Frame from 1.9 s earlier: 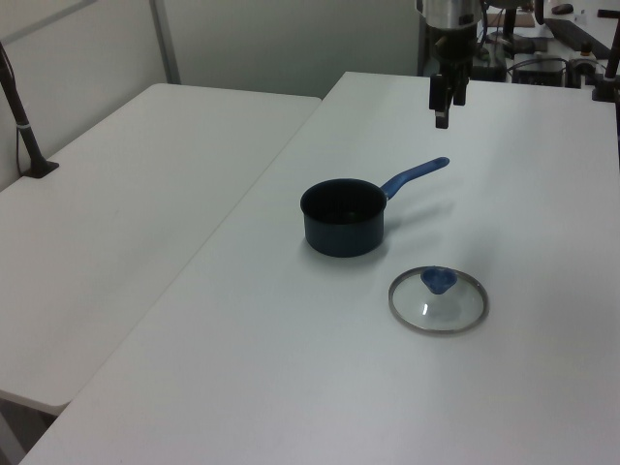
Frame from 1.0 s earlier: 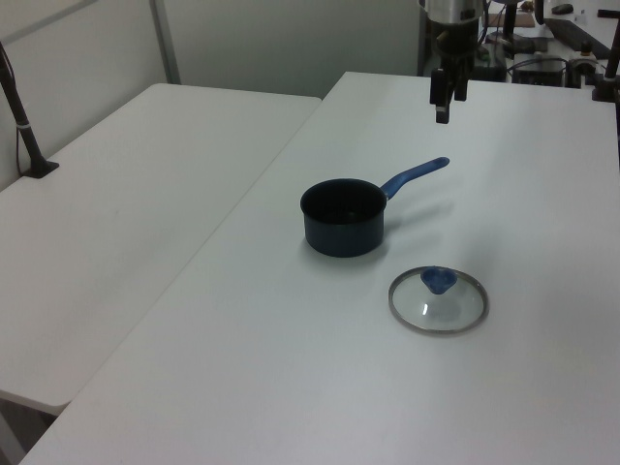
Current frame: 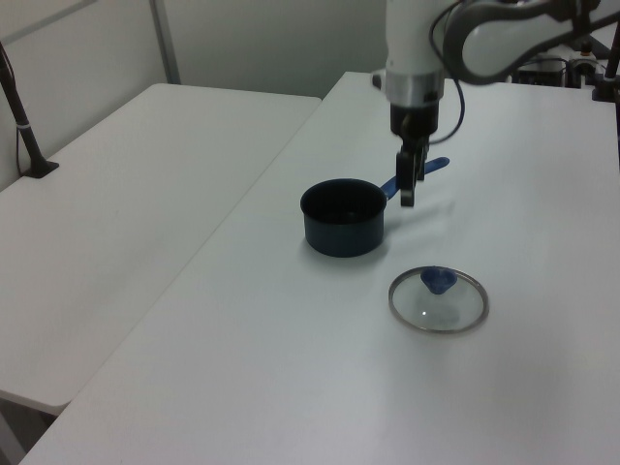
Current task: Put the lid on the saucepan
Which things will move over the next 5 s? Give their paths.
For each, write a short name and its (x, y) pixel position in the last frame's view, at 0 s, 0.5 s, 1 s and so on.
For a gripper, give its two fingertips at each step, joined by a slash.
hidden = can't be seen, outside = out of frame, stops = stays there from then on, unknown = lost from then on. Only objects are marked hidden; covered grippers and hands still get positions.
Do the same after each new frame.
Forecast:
glass lid with blue knob: (439, 299) (439, 299) (439, 300) (439, 302) (440, 298) (438, 293) (436, 290) (446, 280) (454, 240) (444, 218) (430, 202)
gripper: (417, 183)/(407, 207) (425, 244)/(424, 275) (429, 266)/(430, 298) (431, 276)/(432, 302) (431, 275)/(433, 297) (434, 264)/(435, 285) (433, 261)/(433, 281) (445, 256)/(444, 274) (454, 213)/(451, 230) (443, 190)/(436, 206) (433, 175)/(420, 188)

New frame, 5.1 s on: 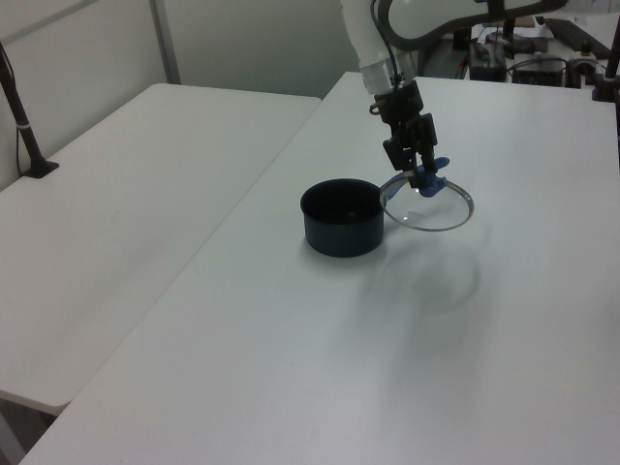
glass lid with blue knob: (427, 200) (420, 201) (402, 199) (391, 193) (382, 189) (372, 186) (362, 188) (354, 183) (347, 178) (347, 184) (347, 189)
gripper: (432, 176)/(419, 189) (426, 178)/(411, 190) (411, 175)/(394, 185) (404, 171)/(385, 179) (395, 167)/(375, 173) (388, 164)/(366, 169) (377, 171)/(353, 173) (372, 165)/(347, 165) (365, 161)/(340, 160) (364, 166)/(339, 165) (362, 170)/(337, 169)

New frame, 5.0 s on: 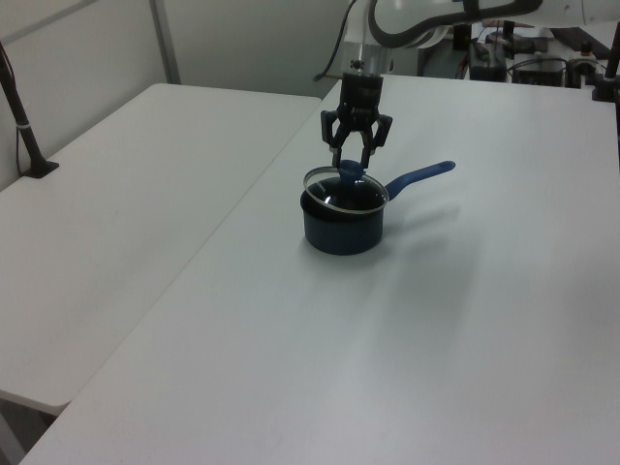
glass lid with blue knob: (347, 189) (343, 188) (337, 191) (335, 193) (338, 195) (348, 199) (357, 202) (364, 203) (368, 202) stops
dark saucepan with blue handle: (350, 212) (350, 212) (350, 211) (350, 210) (352, 212) (359, 215) (368, 217) (374, 218) stops
gripper: (362, 170)/(337, 169) (361, 170)/(336, 169) (353, 176)/(327, 174) (352, 176)/(327, 175) (355, 178)/(329, 176) (363, 181)/(337, 180) (372, 183)/(345, 184) (379, 184)/(352, 186) (382, 183)/(355, 185) (395, 172)/(352, 175) (417, 127)/(381, 138)

